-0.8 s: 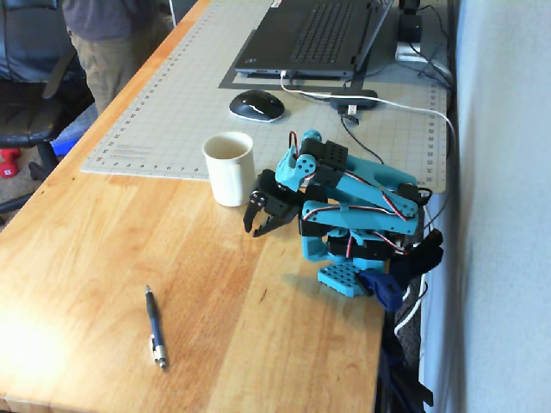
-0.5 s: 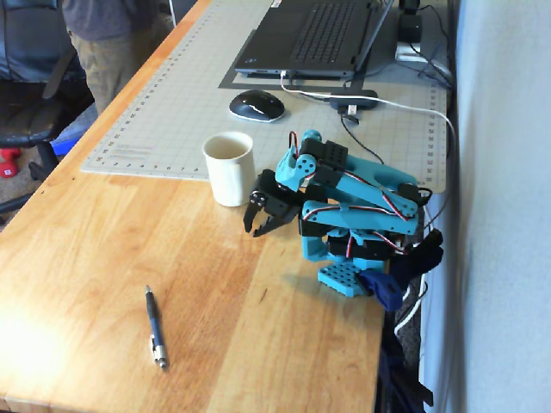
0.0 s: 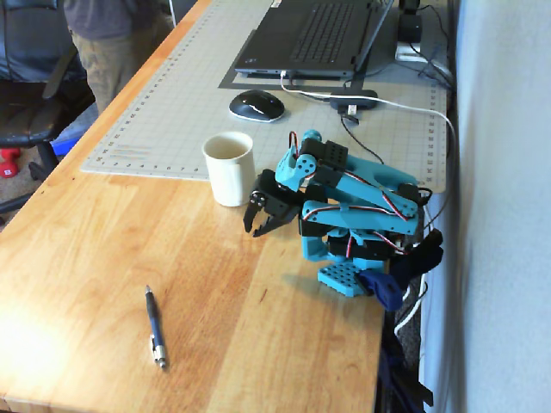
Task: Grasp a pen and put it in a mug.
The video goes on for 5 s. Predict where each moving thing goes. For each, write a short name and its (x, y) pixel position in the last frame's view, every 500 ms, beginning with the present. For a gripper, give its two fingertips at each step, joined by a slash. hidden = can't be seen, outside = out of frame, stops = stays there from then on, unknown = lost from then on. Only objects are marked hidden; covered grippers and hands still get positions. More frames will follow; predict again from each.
blue and silver pen: (156, 328) (156, 328) (156, 328) (156, 328) (156, 328) (156, 328) (156, 328) (156, 328) (160, 328) (158, 324) (158, 305)
gripper: (251, 236)/(249, 234) (249, 228)/(247, 226) (205, 222)/(203, 220) (174, 248)/(153, 236) (147, 294)/(122, 288) (174, 306)/(148, 306) (167, 311)/(141, 310) (168, 319)/(143, 319) (168, 315)/(157, 314) (167, 309)/(158, 308) (161, 296)/(153, 295)

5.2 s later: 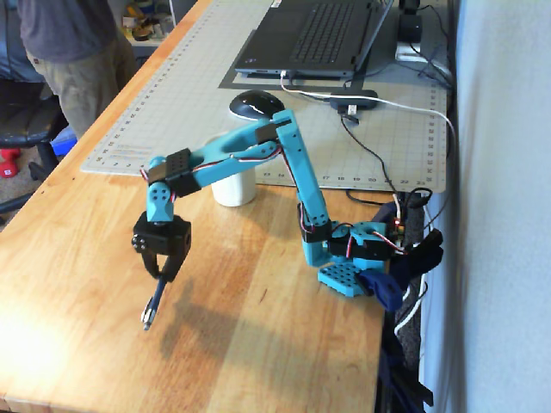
blue and silver pen: (158, 293) (127, 236) (150, 183) (173, 130) (191, 88) hidden hidden hidden hidden (220, 157) (220, 157)
gripper: (167, 282)/(159, 280) (143, 237)/(139, 229) (132, 131)/(136, 125) (181, 83)/(187, 79) (198, 114)/(204, 110) (213, 133)/(218, 129) (202, 137)/(222, 119) (167, 140)/(175, 126) (173, 172)/(173, 172) (235, 213)/(235, 213) (248, 235)/(248, 235)

